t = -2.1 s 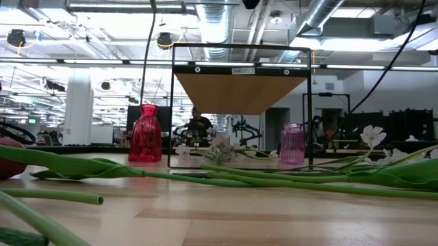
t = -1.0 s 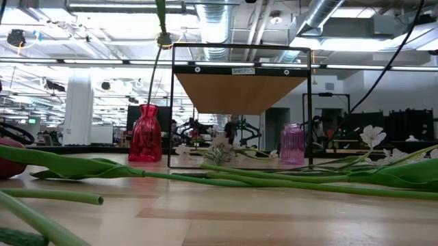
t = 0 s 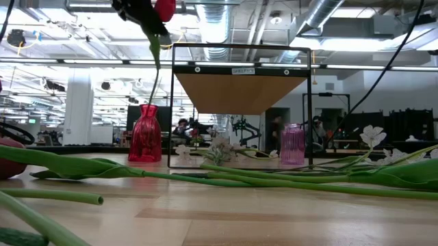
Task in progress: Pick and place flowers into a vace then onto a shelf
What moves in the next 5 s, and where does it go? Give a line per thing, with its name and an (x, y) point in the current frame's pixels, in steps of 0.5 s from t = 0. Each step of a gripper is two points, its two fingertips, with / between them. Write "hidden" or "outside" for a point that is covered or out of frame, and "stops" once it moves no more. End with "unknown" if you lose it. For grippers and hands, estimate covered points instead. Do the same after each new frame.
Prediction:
robot's left gripper: (165, 37)/(166, 37) (165, 40)/(166, 39) (152, 19)/(153, 16) outside outside outside outside outside stops
robot's right gripper: outside outside outside outside outside outside outside outside outside/(420, 35) outside outside

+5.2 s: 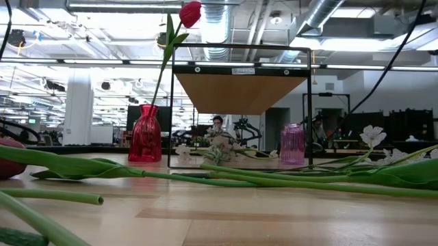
long green-stemmed flower: (356, 189) (356, 189) (356, 189) (356, 189) (356, 189) (356, 189) (356, 189) (354, 181) (343, 117) (291, 24) (216, 5)

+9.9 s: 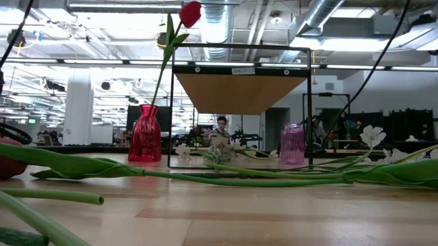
long green-stemmed flower: hidden hidden hidden hidden hidden (138, 1) (132, 2) hidden hidden (90, 3) hidden

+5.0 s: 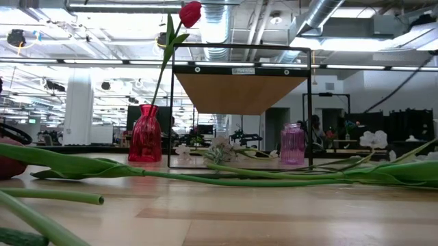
long green-stemmed flower: hidden hidden (131, 19) (153, 29) (156, 31) (156, 31) (155, 31) (154, 31) (154, 31) (155, 32) (159, 34)

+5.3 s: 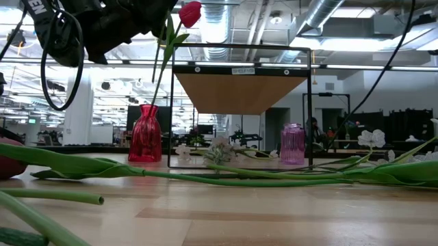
long green-stemmed flower: (161, 36) hidden hidden (175, 10) (172, 18) (167, 30) (162, 40) (158, 43) (155, 40) (155, 42) (159, 49)
robot's left gripper: outside outside (162, 1)/outside (153, 11)/(149, 6) (153, 19)/(149, 14) stops

